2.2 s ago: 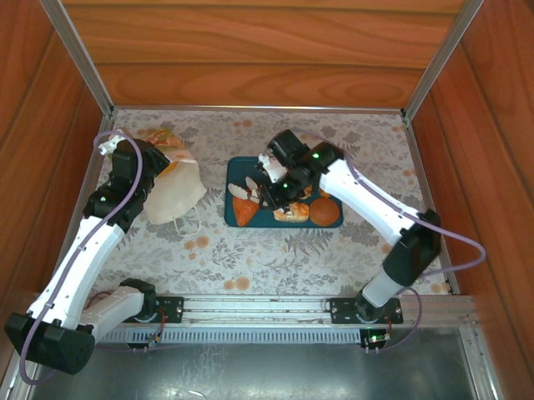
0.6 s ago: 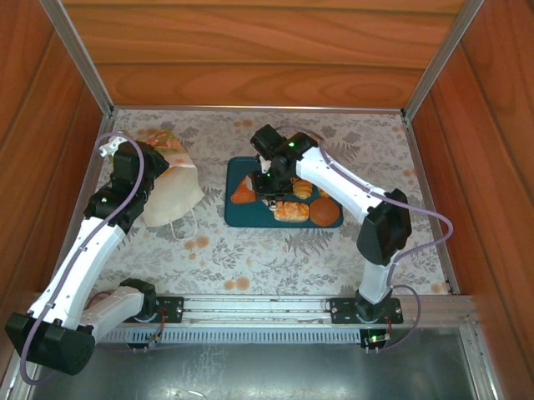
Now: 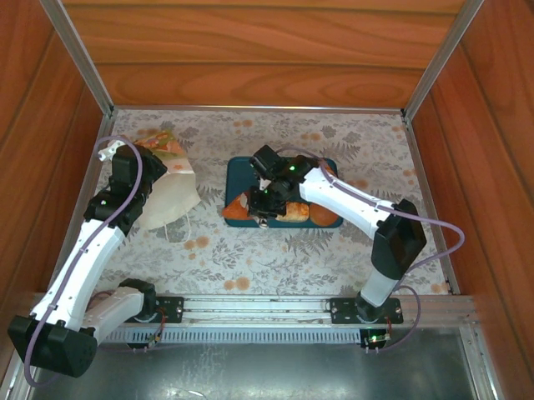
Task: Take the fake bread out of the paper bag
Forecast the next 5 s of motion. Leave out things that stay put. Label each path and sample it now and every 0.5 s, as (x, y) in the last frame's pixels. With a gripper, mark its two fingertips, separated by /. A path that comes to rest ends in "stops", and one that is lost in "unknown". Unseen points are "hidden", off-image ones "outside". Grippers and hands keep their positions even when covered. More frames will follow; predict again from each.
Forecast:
metal tongs with pale tips: (254, 208) (256, 209) (256, 211) (256, 212) (255, 211) (255, 198) (239, 196) (215, 197) (194, 197) (189, 192) (184, 192)
robot's left gripper: (149, 156)/(150, 156) (150, 157)/(150, 157) (150, 157)/(150, 157) (151, 157)/(151, 157) (153, 157)/(153, 157) (156, 157)/(156, 157) (162, 150)/(162, 150) (164, 148)/(164, 148) (167, 145)/(167, 145) (165, 144)/(166, 144) (165, 137)/(165, 137)
robot's right gripper: (249, 215)/(256, 217) (252, 214)/(259, 217) (251, 219)/(258, 220) (253, 220)/(263, 221) (252, 218)/(265, 219) (250, 206)/(262, 206) (232, 207)/(241, 206) (207, 220)/(215, 221) (189, 203)/(197, 206) (181, 190)/(190, 194) (176, 190)/(184, 194)

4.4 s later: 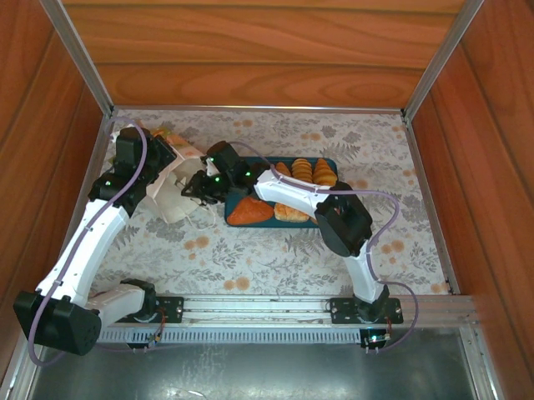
metal tongs with pale tips: (190, 192) (185, 192) (181, 193) (176, 190) (172, 184) (172, 184) (179, 189) (184, 192) (183, 189) (187, 188) (193, 191)
robot's left gripper: (166, 144)/(166, 144) (165, 136)/(165, 136) (165, 137)/(165, 137) (166, 137)/(166, 137) (167, 136)/(167, 136) (166, 137)/(166, 137) (159, 142)/(159, 142) (159, 143)/(159, 143) (156, 142)/(157, 142) (154, 148)/(154, 148) (147, 149)/(147, 149)
robot's right gripper: (183, 194)/(191, 198) (178, 189)/(186, 194) (173, 196)/(181, 200) (169, 190)/(177, 195) (165, 184)/(174, 189) (166, 185)/(172, 188) (176, 193)/(182, 195) (181, 202)/(187, 203) (174, 198)/(182, 200) (178, 199)/(185, 199) (191, 197)/(197, 195)

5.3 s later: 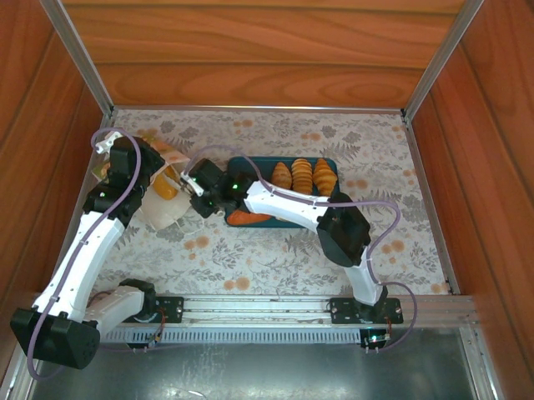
oval golden bread loaf: (164, 182) (162, 180) (164, 187) (168, 194) (168, 197) (167, 197) (169, 196) (167, 193) (165, 188) stops
metal tongs with pale tips: (193, 193) (189, 193) (192, 202) (197, 209) (198, 207) (195, 203) (191, 201) (195, 198) (199, 194) stops
robot's right gripper: (195, 202)/(200, 197) (197, 191)/(199, 184) (200, 206)/(201, 198) (203, 222)/(205, 210) (209, 218)/(212, 204) (205, 210)/(207, 194) (203, 208)/(205, 194) (207, 203)/(209, 193) (210, 202)/(212, 192) stops

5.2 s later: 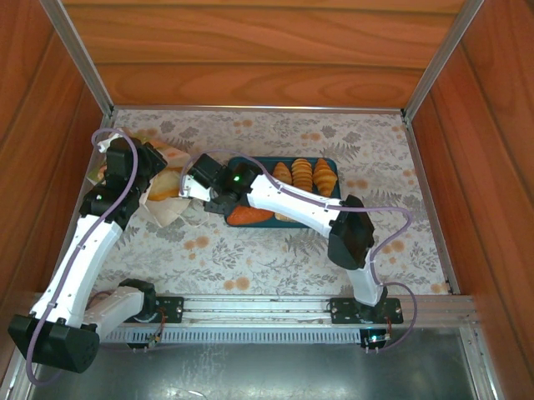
oval golden bread loaf: (168, 184) (174, 189) (198, 187) (220, 171) (233, 172) (245, 173) (247, 175) (249, 177) stops
metal tongs with pale tips: (203, 193) (210, 197) (234, 198) (255, 188) (265, 185) (276, 182) (277, 181) (277, 181) (278, 180) (279, 178) (281, 176)
robot's right gripper: (212, 201)/(214, 190) (222, 206)/(224, 195) (247, 209)/(249, 197) (269, 199)/(273, 188) (290, 195)/(295, 184) (281, 191)/(286, 180) (282, 188)/(287, 178) (283, 188)/(288, 174) (285, 188)/(290, 172) (286, 186)/(290, 173) (287, 183)/(291, 169)

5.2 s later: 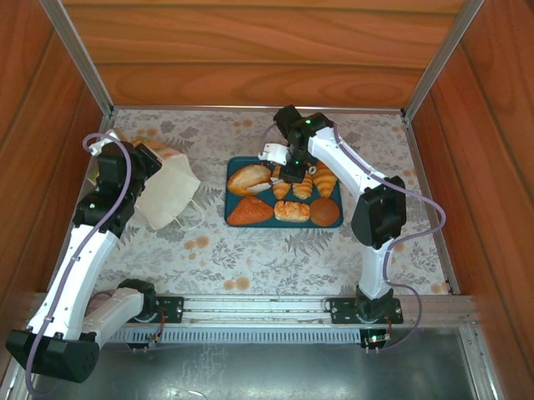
metal tongs with pale tips: (281, 175) (282, 174) (285, 170) (294, 160) (332, 148) (359, 169) (373, 178) (369, 176) (366, 187) (365, 191) (366, 192)
robot's right gripper: (288, 182)/(291, 166) (289, 181)/(293, 168) (291, 181)/(296, 168) (299, 177)/(307, 165) (343, 161)/(356, 157) (371, 186)/(383, 190) (363, 190)/(374, 194) (359, 189)/(373, 192) (357, 199)/(372, 202) (357, 201)/(374, 205) (356, 202)/(375, 206)

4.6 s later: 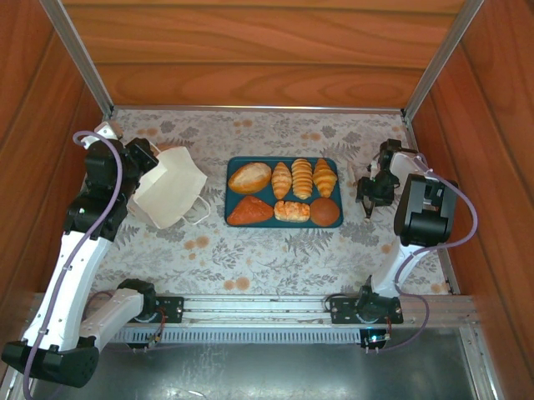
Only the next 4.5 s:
printed paper bag: (160, 182) (160, 182) (161, 182) (162, 182) (163, 181) (163, 181) (164, 181) (164, 168) (172, 153) (185, 136)
robot's left gripper: (145, 140)/(145, 140) (145, 140)/(145, 140) (145, 140)/(145, 140) (147, 140)/(147, 140) (147, 139)/(147, 139) (147, 138)/(147, 138) (148, 138)/(148, 138) (139, 114)/(139, 114) (138, 91)/(138, 91) (147, 74)/(150, 72)
robot's right gripper: (357, 201)/(374, 205) (356, 202)/(375, 207) (358, 200)/(379, 205) (312, 160)/(325, 166) (224, 189)/(237, 194) (202, 203)/(215, 207) (207, 198)/(207, 198) (203, 154)/(203, 154) (211, 127)/(211, 127) (223, 112)/(230, 112)

